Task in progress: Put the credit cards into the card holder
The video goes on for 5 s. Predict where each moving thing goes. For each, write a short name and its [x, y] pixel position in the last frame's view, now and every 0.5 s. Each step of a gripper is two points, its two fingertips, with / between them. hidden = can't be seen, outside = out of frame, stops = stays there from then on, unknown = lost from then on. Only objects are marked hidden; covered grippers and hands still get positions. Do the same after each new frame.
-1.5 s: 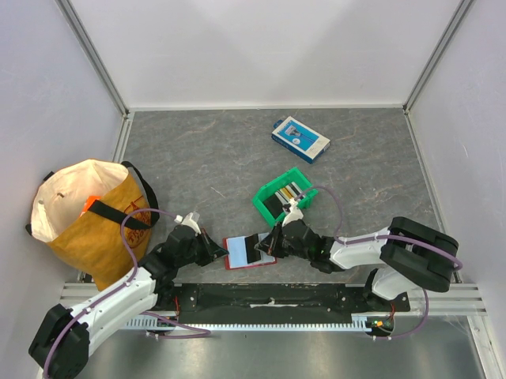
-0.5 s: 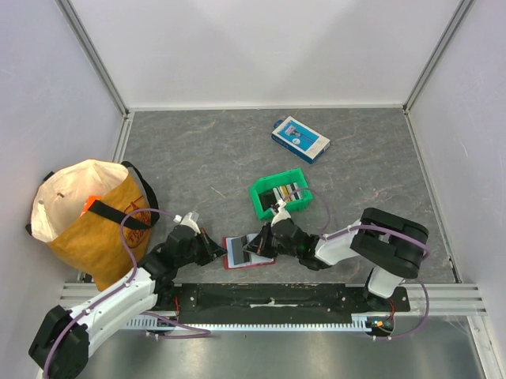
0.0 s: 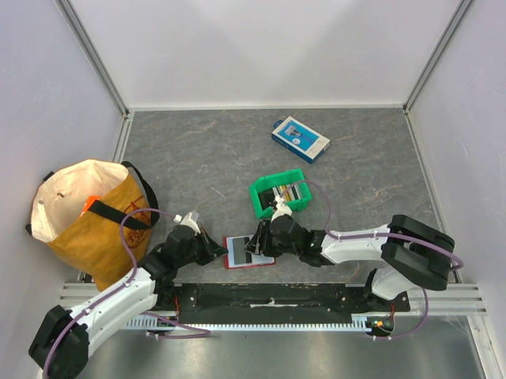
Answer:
red card holder: [250, 251] [250, 251] [250, 251] [251, 250] [251, 248] [253, 247] [254, 246] [259, 243] [265, 239] [270, 237] [272, 239]
black credit card: [241, 250] [239, 251] [237, 251] [238, 250] [239, 249] [241, 248] [242, 246] [247, 242] [254, 238] [259, 235] [261, 235]
robot's left gripper: [226, 251]/[226, 251] [227, 250]/[227, 250] [227, 250]/[227, 250] [227, 251]/[227, 251] [228, 249]/[228, 249] [231, 247]/[231, 247] [231, 247]/[231, 247] [233, 242]/[233, 242] [241, 234]/[241, 234] [250, 230]/[250, 230] [254, 227]/[254, 227]
robot's right gripper: [245, 248]/[254, 249] [236, 250]/[246, 249] [237, 244]/[249, 241] [268, 183]/[287, 182] [266, 189]/[286, 187] [267, 193]/[284, 190] [263, 196]/[278, 194] [271, 195]/[290, 191] [267, 199]/[282, 196] [265, 202]/[274, 201] [262, 201]/[270, 200]

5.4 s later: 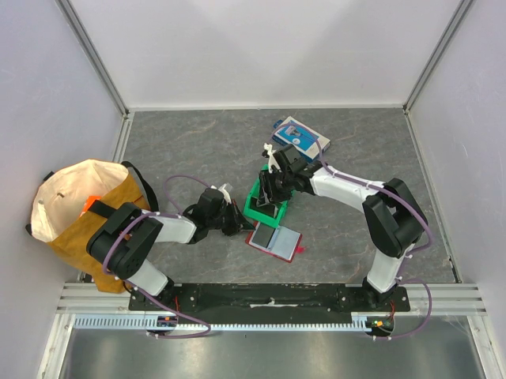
green plastic bin: [269, 197] [269, 198] [269, 198] [270, 198] [272, 199] [273, 199] [276, 200] [279, 201] [279, 201] [281, 201] [286, 203]
robot's right gripper: [258, 205]/[267, 203] [263, 207]/[269, 204] [263, 209]/[269, 205] [265, 208]/[269, 206] [265, 206]/[268, 203] [265, 208]/[268, 204] [262, 216]/[268, 208] [264, 224]/[275, 211] [264, 209]/[279, 194] [284, 192]/[300, 186] [290, 197]/[308, 194]

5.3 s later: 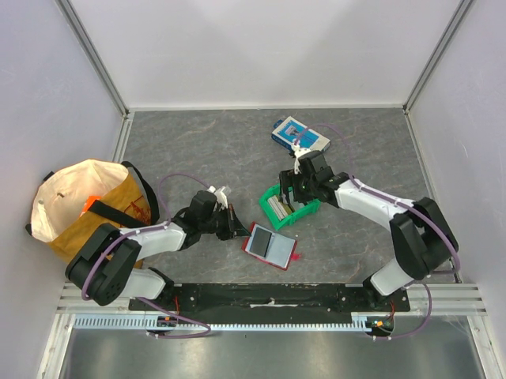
red card holder: [270, 246] [274, 245] [278, 244] [280, 242] [279, 240] [279, 238] [279, 238] [278, 239] [275, 244] [267, 249] [262, 251]
green plastic bin: [289, 204] [290, 203] [290, 203] [292, 204] [296, 203] [300, 202] [300, 202] [298, 204] stops
black credit card: [259, 242] [264, 239] [268, 236] [270, 234] [269, 232] [269, 230] [270, 229] [269, 231] [265, 235] [258, 241] [252, 244]
white-edged stack of cards: [277, 208] [281, 209] [284, 210] [288, 211] [290, 210] [289, 211] [288, 212] stops
robot's left gripper: [250, 234]/[250, 234] [254, 229]/[254, 229] [262, 224]/[262, 224] [263, 222]/[263, 222] [262, 221]/[262, 221] [262, 220]/[262, 220] [262, 220]/[262, 220] [261, 221]/[261, 221] [260, 222]/[260, 222] [250, 233]/[250, 233] [241, 234]/[241, 234]
robot's right gripper: [280, 199]/[299, 195] [269, 207]/[287, 201] [266, 210]/[281, 204] [271, 216]/[287, 209] [281, 219]/[292, 213] [285, 213]/[291, 210] [280, 217]/[292, 213] [277, 216]/[290, 212] [274, 213]/[290, 211] stops

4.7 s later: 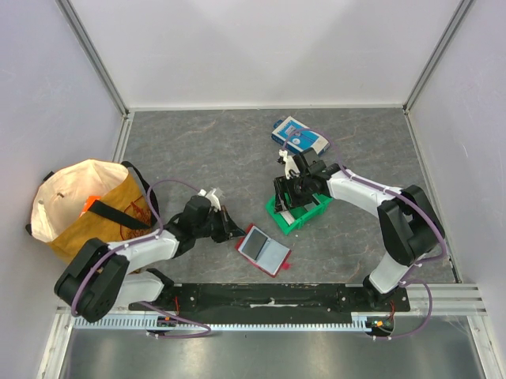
black credit card: [296, 211] [296, 211] [296, 211] [296, 211] [295, 212] [294, 212] [292, 210] [290, 209] [286, 212] [282, 216] [282, 216]
gold credit card: hidden hidden hidden hidden hidden hidden hidden [281, 211] [287, 210] [292, 210] [291, 210]
white-edged stack of cards: [285, 214] [285, 214] [285, 214] [284, 215] [282, 215] [280, 216] [277, 217] stops
robot's right gripper: [276, 211]/[289, 207] [278, 211]/[287, 208] [276, 212]/[291, 208] [274, 217]/[286, 213] [275, 215]/[284, 212] [277, 214]/[283, 212] [280, 212]/[280, 212] [283, 208]/[283, 208] [287, 198]/[299, 196] [267, 210]/[280, 206] [264, 222]/[278, 217]

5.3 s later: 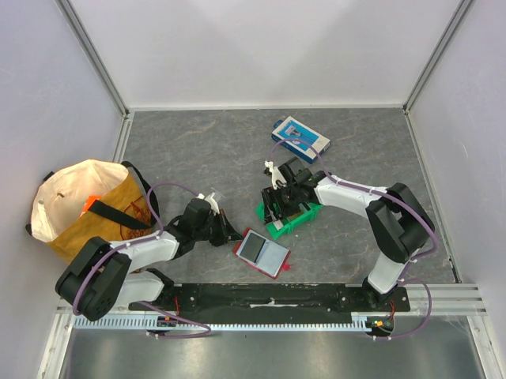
red card holder: [262, 253] [263, 254] [263, 254] [263, 254] [263, 254] [263, 254] [263, 256] [263, 256] [260, 259] [255, 261] [252, 261]
green plastic bin: [289, 212] [287, 213] [285, 214] [284, 214] [284, 214] [279, 215] [277, 215] [275, 214] [274, 213] [272, 213] [266, 216]
black credit card: [251, 247] [252, 248] [252, 248] [252, 249] [252, 249] [252, 249] [252, 250] [252, 250] [250, 253] [245, 256] [242, 256]
black credit card: [281, 216] [279, 217] [277, 217] [276, 217] [275, 217] [272, 214] [271, 215] [270, 214] [270, 212] [269, 212] [266, 214]
gold credit card: [291, 211] [289, 212] [287, 212] [286, 212] [286, 212] [283, 212] [281, 212] [279, 211] [278, 210] [276, 210] [269, 213]
white-edged stack of cards: [274, 220] [271, 220] [270, 220] [270, 220] [267, 220] [263, 221] [262, 220] [262, 219] [264, 217] [262, 217] [252, 224]
robot's left gripper: [242, 238]/[242, 238] [243, 239]/[243, 239] [243, 239]/[243, 239] [243, 239]/[243, 239] [243, 239]/[243, 239] [243, 239]/[243, 239] [243, 240]/[243, 240] [243, 240]/[243, 240] [240, 245]/[240, 245] [234, 247]/[234, 247] [231, 247]/[231, 247]
robot's right gripper: [265, 223]/[277, 218] [266, 221]/[273, 218] [267, 220]/[272, 218] [266, 220]/[272, 218] [268, 218]/[270, 218] [274, 214]/[274, 214] [274, 214]/[274, 214] [273, 214]/[274, 214] [273, 208]/[273, 208] [267, 212]/[267, 212] [264, 214]/[264, 214]

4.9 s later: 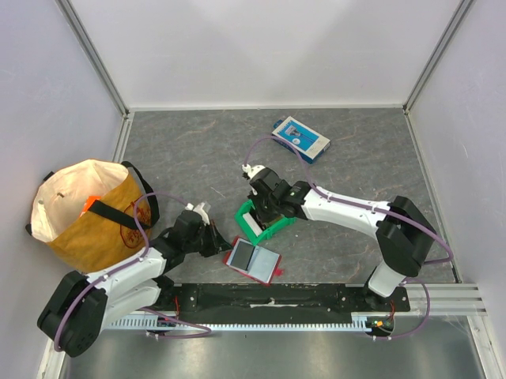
red card holder: [252, 261] [251, 261] [251, 261] [246, 256] [241, 250] stops
green plastic bin: [266, 216] [266, 216] [276, 205] [277, 202] stops
black credit card: [242, 256] [240, 256] [240, 256] [237, 252] [234, 249] [232, 248] [232, 248] [232, 248] [231, 249] [230, 249] hidden
black credit card: [262, 217] [279, 205] [292, 197] [274, 214] [255, 232] [244, 234] [235, 230] [236, 232] [233, 234] [231, 237] [239, 240]
gold credit card: [270, 213] [268, 213] [276, 204] hidden hidden hidden [281, 200] stops
white-edged stack of cards: [252, 224] [252, 224] [258, 211] [259, 209] stops
robot's left gripper: [231, 247]/[231, 247] [230, 248]/[230, 248] [230, 249]/[230, 249] [227, 244]/[227, 244] [220, 239]/[220, 239] stops
robot's right gripper: [260, 216]/[260, 216] [280, 197]/[280, 197] [297, 188]/[297, 188] [293, 180]/[293, 180] [257, 230]/[257, 230] [247, 231]/[247, 231] [239, 228]/[239, 228] [240, 233]/[240, 233] [236, 232]/[236, 232] [232, 235]/[232, 235] [237, 243]/[237, 243]

